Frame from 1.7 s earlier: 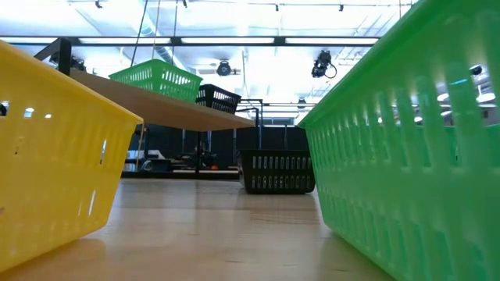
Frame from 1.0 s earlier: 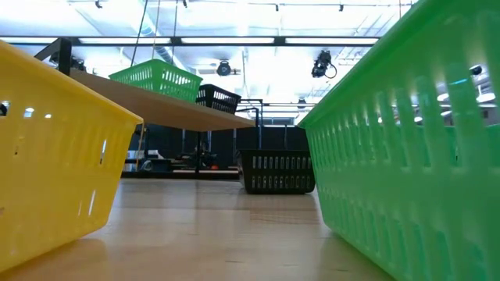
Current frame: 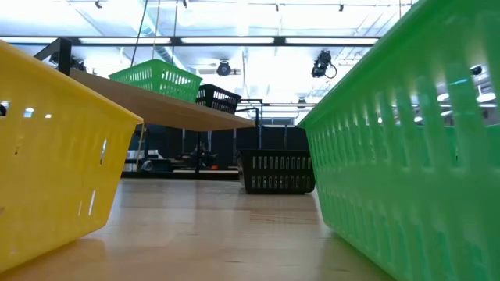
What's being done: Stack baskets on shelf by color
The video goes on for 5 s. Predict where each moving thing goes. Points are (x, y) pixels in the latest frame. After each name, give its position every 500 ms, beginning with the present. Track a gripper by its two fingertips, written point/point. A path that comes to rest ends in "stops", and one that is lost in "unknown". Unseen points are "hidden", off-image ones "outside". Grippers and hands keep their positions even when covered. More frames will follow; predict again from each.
yellow plastic basket: (55, 152) (55, 152) (56, 149) (68, 130) (109, 90) (171, 51) (232, 12) (208, 11) (184, 9) (168, 10) (154, 13)

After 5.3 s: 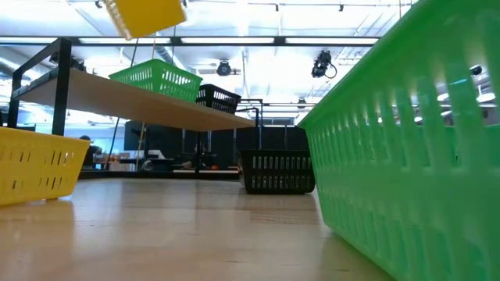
yellow plastic basket: (146, 14) (112, 25) (77, 35) (95, 37) (113, 34) (137, 24) (166, 13) (177, 11) (114, 49) (113, 56) (95, 56)
green plastic basket: (157, 83) (157, 83) (157, 83) (163, 84) (167, 85) stops

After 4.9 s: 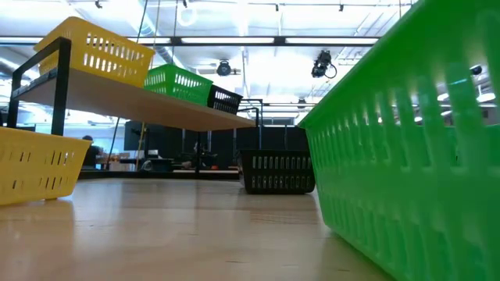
black plastic basket: (277, 172) (277, 172) (277, 172) (277, 172) (277, 172) (277, 172) (278, 171) (280, 154) (285, 91) (277, 40) (268, 24)
robot's left gripper: outside outside (175, 8)/outside (180, 1)/outside outside outside outside outside outside outside outside
robot's right gripper: outside outside outside/(301, 3) (296, 27)/(302, 50) (300, 67)/(300, 83) (292, 113)/(286, 127) (292, 174)/(288, 178) (286, 162)/(286, 162) (292, 79)/(291, 79) (282, 32)/(282, 32) (281, 7)/(281, 8)

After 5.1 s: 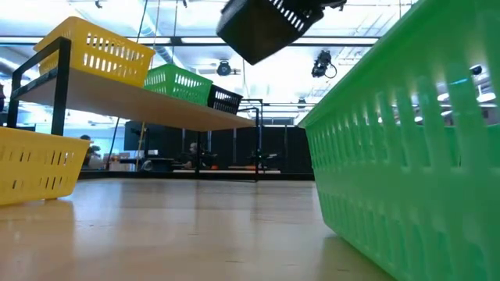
black plastic basket: (266, 22) (271, 25) (269, 20) (262, 19) (255, 23) (238, 35) (221, 50) (210, 62) (210, 71) (213, 79) (216, 84)
robot's left gripper: outside outside outside outside (232, 10)/(232, 9) (219, 37)/(219, 37) (206, 47)/(205, 47) (193, 56)/(193, 56) (197, 64)/(197, 64) (197, 70)/(196, 70) (197, 70)/(194, 70)
robot's right gripper: (284, 5)/(284, 6) (290, 6)/(289, 6) outside outside outside outside outside outside outside outside outside

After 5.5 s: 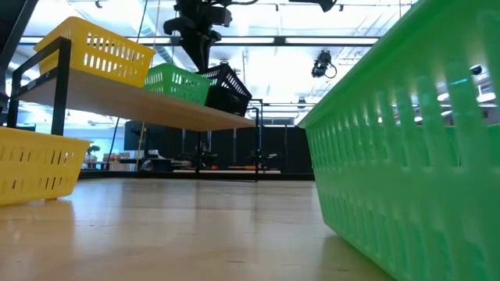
black plastic basket: (218, 88) (218, 93) (218, 97) stops
robot's left gripper: (206, 70)/(203, 70) (207, 68)/(206, 68) (207, 71)/(205, 70) (202, 79)/(202, 79) (219, 69)/(218, 69) (233, 71)/(232, 70) (231, 85)/(233, 83) (212, 88)/(213, 84) (216, 88)/(216, 85) (240, 37)/(241, 31) outside
robot's right gripper: outside outside/(287, 2) outside/(287, 2) outside/(289, 7) outside/(289, 11) outside outside/(316, 5) outside/(318, 8) outside/(318, 8) (353, 19)/(352, 35) (415, 41)/(415, 60)

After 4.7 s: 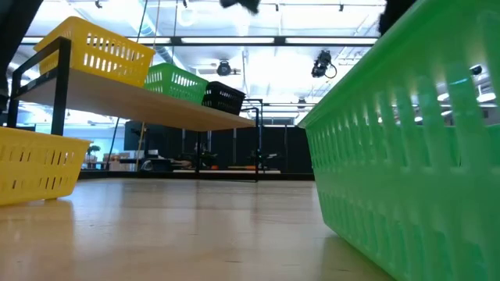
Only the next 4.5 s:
yellow plastic basket: (36, 165) (36, 165) (36, 165) (36, 165) (36, 162) (37, 144) (41, 149) (52, 125) (141, 37) (191, 16)
robot's left gripper: (257, 9)/outside outside (164, 16)/outside outside outside outside outside outside outside outside
robot's right gripper: (378, 32)/(376, 51) (423, 40)/(424, 58) (441, 1)/(435, 29) outside/(451, 19) outside/(460, 3) outside/(459, 5) outside/(456, 6) outside/(455, 7) outside/(437, 12) outside/(434, 14)

